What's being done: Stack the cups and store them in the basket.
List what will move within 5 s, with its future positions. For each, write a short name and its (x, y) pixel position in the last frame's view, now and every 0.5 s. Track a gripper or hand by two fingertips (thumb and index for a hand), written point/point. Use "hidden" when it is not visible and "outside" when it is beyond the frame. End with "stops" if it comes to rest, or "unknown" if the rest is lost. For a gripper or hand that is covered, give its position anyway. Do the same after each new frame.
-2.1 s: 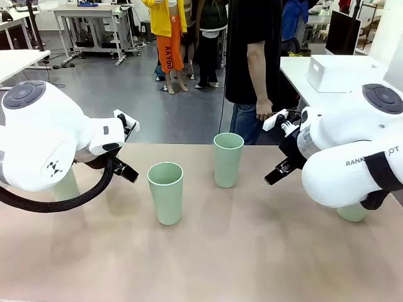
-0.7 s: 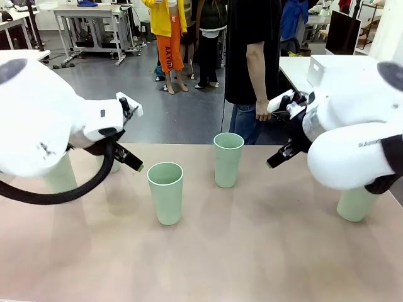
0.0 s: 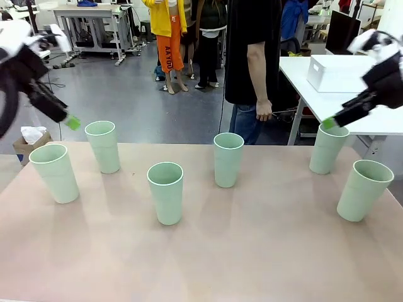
hand on the left: (271, 118)/(266, 120) (271, 117)/(266, 119) (271, 116)/(267, 119) (271, 116)/(267, 119) (271, 116)/(267, 119) (271, 116)/(267, 119) (272, 116)/(268, 119) (272, 116)/(268, 119) (272, 116)/(268, 118) (263, 114)/(258, 116) (240, 115)/(235, 117)
robot's left gripper: (74, 127)/(64, 109) (14, 127)/(18, 110) outside outside outside outside stops
robot's right gripper: (345, 111)/(326, 126) (394, 120)/(385, 135) outside outside outside outside outside stops

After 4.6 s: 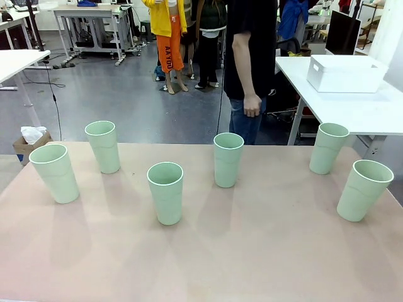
hand on the left: (259, 114)/(254, 116) (235, 115)/(230, 118) (211, 121)/(206, 124) (184, 133)/(180, 136) (173, 136)/(169, 139) (170, 137)/(165, 139) (170, 138)/(165, 140) (171, 140)/(166, 142) (171, 137)/(167, 139) (176, 135)/(171, 138) (176, 137)/(172, 139)
hand on the right: outside outside outside (247, 116)/(249, 118) (239, 125)/(242, 127) (238, 130)/(241, 132) (240, 129)/(242, 132) (242, 129)/(243, 132) (240, 131)/(243, 133) stops
robot's left gripper: outside outside outside outside outside outside outside outside outside outside outside/(3, 112)
robot's right gripper: outside outside outside outside outside outside outside outside outside outside (397, 122)/outside

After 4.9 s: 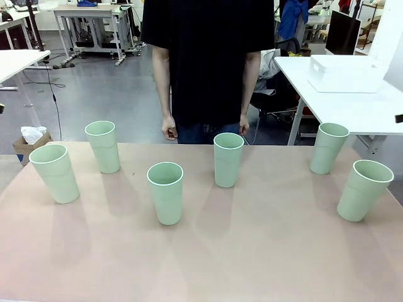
robot's left gripper: outside/(2, 110) outside/(5, 118) outside/(10, 127) outside/(10, 128) (0, 149)/(20, 134) (6, 153)/(25, 139) (13, 163)/(32, 148) (17, 167)/(38, 151) (18, 177)/(40, 159) (23, 178)/(43, 160) (30, 179)/(49, 161)
robot's right gripper: (395, 121)/outside (394, 134)/outside (391, 151)/outside (392, 151)/outside (381, 162)/(400, 181) (369, 174)/(389, 192) (367, 176)/(387, 194) (365, 176)/(385, 194) (364, 175)/(382, 193) (364, 175)/(382, 193) (362, 178)/(381, 196)

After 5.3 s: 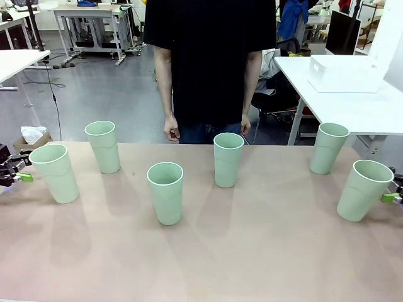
light green plastic cup: (56, 174) (56, 174) (56, 174) (56, 174) (57, 174) (57, 174) (58, 175) (61, 174) (62, 172) (60, 165) (58, 158)
light green plastic cup: (363, 190) (363, 190) (363, 190) (361, 190) (360, 190) (360, 190) (360, 191) (361, 191) (360, 192) (358, 183) (356, 172)
robot's left gripper: (33, 179)/(51, 161) (37, 180)/(54, 162) (42, 181)/(60, 163) (47, 186)/(66, 168) (48, 188)/(67, 170) (53, 190)/(72, 171) (57, 187)/(76, 169) (59, 187)/(78, 168) (68, 183)/(80, 169) (63, 184)/(77, 167) (62, 185)/(77, 168)
robot's right gripper: (361, 180)/(382, 198) (358, 180)/(379, 199) (356, 181)/(377, 200) (353, 182)/(373, 201) (350, 184)/(371, 203) (344, 187)/(366, 206) (342, 186)/(363, 205) (342, 185)/(363, 205) (342, 188)/(355, 201) (341, 187)/(359, 204) (341, 185)/(359, 202)

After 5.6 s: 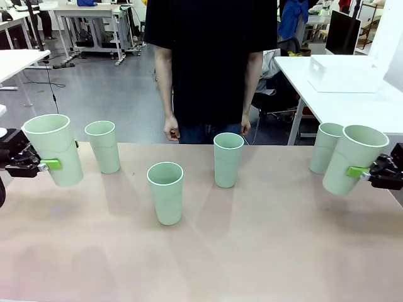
light green plastic cup: (55, 150) (59, 141) (62, 129) (64, 127) (62, 132) stops
light green plastic cup: (354, 159) (336, 145) (319, 141) (317, 140) (327, 138) stops
hand on the left: (179, 137)/(175, 140) (179, 137)/(175, 140) (179, 137)/(175, 140) (179, 137)/(175, 140) (179, 137)/(175, 140) (179, 137)/(175, 140) (179, 137)/(175, 140) (179, 138)/(175, 140) (157, 128)/(138, 133) (129, 116)/(92, 124) (123, 126)/(87, 128)
hand on the right: (242, 133)/(245, 135) (242, 133)/(245, 135) (242, 133)/(245, 135) (242, 133)/(245, 135) (242, 133)/(244, 135) (242, 133)/(244, 135) (242, 133)/(244, 135) (242, 133)/(245, 135) (268, 129)/(283, 130) (300, 123)/(331, 123) (312, 128)/(347, 130)
robot's left gripper: (61, 166)/(77, 147) (66, 162)/(80, 139) (72, 143)/(84, 122) (72, 142)/(84, 123) (69, 146)/(83, 128) stops
robot's right gripper: (337, 154)/(348, 171) (321, 138)/(327, 155) (304, 135)/(307, 150) (302, 135)/(306, 149) (311, 133)/(320, 146) stops

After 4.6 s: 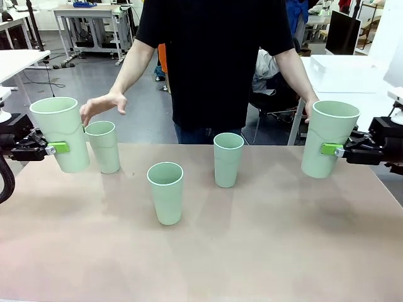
light green plastic cup: (105, 147) (105, 146) (104, 112) (84, 45) (53, 35) (49, 76) (52, 104) (54, 113) stops
light green plastic cup: hidden hidden hidden (336, 33) (346, 42) (343, 80) (338, 109) (336, 117) stops
light green plastic cup: (167, 193) (167, 193) (167, 193) (167, 193) (167, 193) (167, 193) (167, 193) (167, 193) (167, 193) (166, 177) (165, 154)
light green plastic cup: (227, 160) (227, 160) (227, 160) (227, 160) (227, 160) (227, 160) (227, 160) (227, 160) (227, 160) (234, 142) (244, 115)
hand on the left: (123, 114)/(83, 122) (123, 127)/(87, 129) (119, 100)/(82, 97) (103, 34)/(59, 28) (77, 19)/(25, 13) (71, 55)/(15, 48) (75, 82)/(14, 74) (130, 119)/(75, 127) (184, 158)/(140, 178) (185, 154)/(145, 169) (181, 131)/(142, 141)
hand on the right: (307, 121)/(340, 122) (313, 129)/(347, 131) (315, 87)/(352, 88) (317, 16)/(367, 18) (322, 20)/(382, 21) (319, 57)/(382, 53) (313, 82)/(381, 83) (261, 107)/(315, 120) (212, 134)/(247, 151) (220, 125)/(253, 138) (230, 98)/(267, 108)

